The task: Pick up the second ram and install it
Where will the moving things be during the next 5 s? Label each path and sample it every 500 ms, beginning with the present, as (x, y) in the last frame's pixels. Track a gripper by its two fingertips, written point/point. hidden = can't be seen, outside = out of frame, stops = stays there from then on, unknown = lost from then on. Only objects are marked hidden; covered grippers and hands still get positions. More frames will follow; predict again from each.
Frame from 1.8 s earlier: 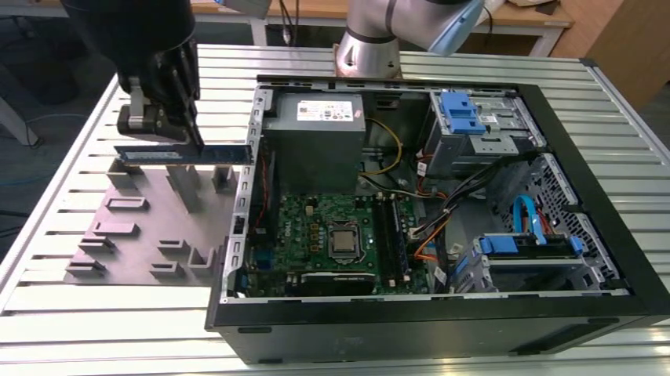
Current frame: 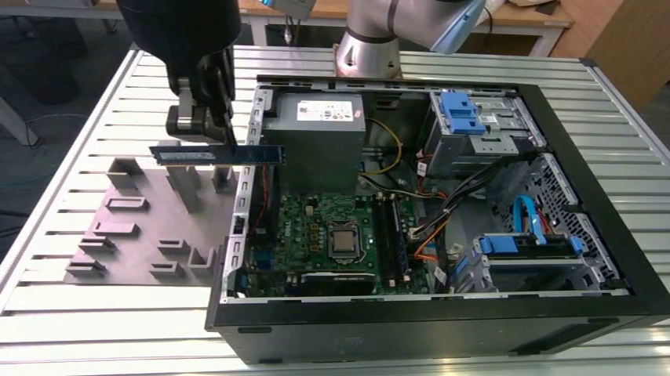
blue RAM stick: (218, 156) (224, 156) (233, 156) (246, 156) (264, 156) (282, 157) (296, 157) (307, 157) (319, 159) (332, 161) (345, 165)
gripper: (226, 152)/(226, 152) (234, 152)/(234, 153) (242, 153)/(242, 153) (253, 153)/(253, 153) (269, 154)/(269, 154) (288, 154)/(288, 154) (304, 153)/(304, 153) (316, 154)/(316, 155) (327, 156)/(327, 156) (343, 159)/(343, 159) (358, 164)/(358, 164)

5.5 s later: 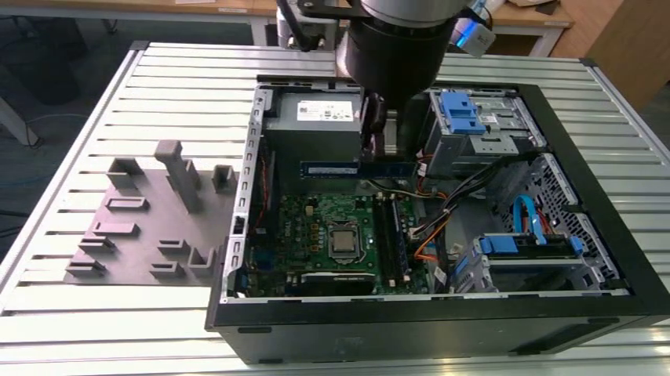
blue RAM stick: (358, 169) (359, 172) (361, 175) (362, 179) (363, 183) (364, 187) (365, 192) (366, 196) (367, 201) (368, 205) (369, 209)
gripper: (368, 168)/(368, 168) (370, 164)/(370, 164) (370, 170)/(370, 170) (370, 175)/(370, 176) (371, 180)/(371, 181) (371, 185)/(371, 185) (371, 190)/(371, 190) (371, 195)/(371, 195) (371, 199)/(371, 199) (373, 203)/(373, 203) (374, 212)/(374, 213)

